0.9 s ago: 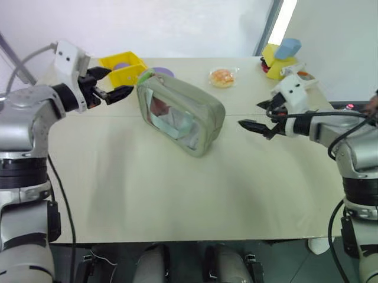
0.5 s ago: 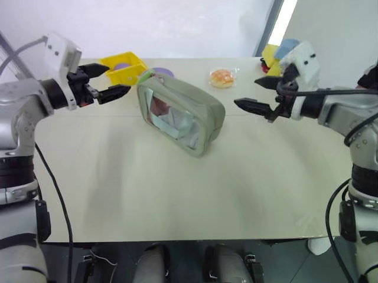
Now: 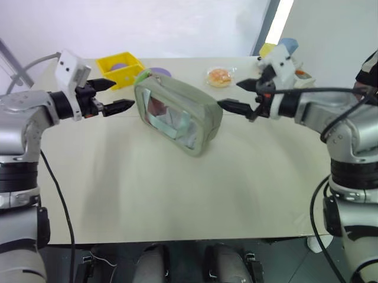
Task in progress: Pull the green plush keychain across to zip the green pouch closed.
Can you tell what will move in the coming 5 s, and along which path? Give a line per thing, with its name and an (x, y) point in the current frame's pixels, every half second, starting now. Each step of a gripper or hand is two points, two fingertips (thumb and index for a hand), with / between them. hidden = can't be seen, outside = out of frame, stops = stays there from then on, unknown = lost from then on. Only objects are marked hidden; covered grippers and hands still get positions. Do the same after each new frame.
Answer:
green pouch with clear window: (179, 114) (179, 114) (179, 114) (178, 114) (177, 118) (177, 121) (175, 124) (177, 126) (173, 127) stops
green plush keychain: (142, 78) (142, 78) (142, 78) (141, 79) (136, 88) (132, 97) (127, 105) (128, 107) (125, 109) (125, 108) (135, 91)
left gripper: (135, 102)/(116, 83) (124, 109)/(104, 89) (123, 107)/(101, 87) (124, 105)/(103, 85) (125, 104)/(104, 84) (125, 104)/(105, 84) (122, 104)/(101, 84) (105, 103)/(83, 86) (126, 108)/(112, 93) (125, 109)/(119, 103) (134, 90)/(132, 86)
right gripper: (217, 103)/(236, 84) (172, 121)/(188, 101) (165, 102)/(179, 84) (170, 110)/(178, 99) (181, 117)/(183, 105) (188, 127)/(188, 107) (201, 131)/(201, 104) (205, 131)/(207, 121) (200, 134)/(202, 128) (199, 133)/(201, 126) (197, 129)/(200, 123)
human hand: (363, 97)/(356, 98) outside (373, 114)/(367, 114) (362, 101)/(354, 105) (363, 103)/(355, 107) (370, 111)/(363, 113) (369, 112)/(364, 113) (354, 98)/(344, 104) (370, 117)/(364, 117) (371, 119)/(366, 118) (362, 108)/(355, 111)

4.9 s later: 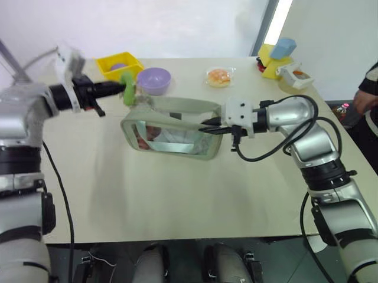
green pouch with clear window: (172, 127) (169, 126) (169, 126) (169, 126) (169, 126) (171, 126) (172, 126) (174, 126) (177, 125) (180, 126) (181, 126)
green plush keychain: (128, 88) (165, 101) (166, 102) (167, 103) (167, 103) (169, 103) (171, 105) (192, 94) (240, 87) (239, 121) (233, 137)
left gripper: (126, 88)/(125, 84) (165, 98)/(161, 94) (140, 119)/(133, 99) (130, 123)/(123, 108) (130, 120)/(125, 114) (132, 121)/(126, 115) (132, 122)/(126, 116) (134, 122)/(128, 116) (137, 123)/(132, 118) (141, 124)/(135, 119) (142, 125)/(136, 120)
right gripper: (198, 130)/(200, 123) (196, 127)/(198, 121) (194, 126)/(197, 120) (194, 125)/(196, 119) (194, 128)/(195, 116) (178, 111)/(182, 91) (171, 101)/(175, 86) (195, 91)/(198, 82) (243, 85)/(247, 78) (240, 124)/(243, 118) (232, 140)/(235, 135)
human hand: (365, 111)/(358, 113) (350, 98)/(341, 104) (369, 114)/(365, 116) (375, 119)/(370, 119) (360, 109)/(353, 113) (357, 111)/(349, 114) (370, 124)/(365, 124) (369, 124)/(363, 125) outside (372, 124)/(366, 124) (376, 129)/(372, 128)

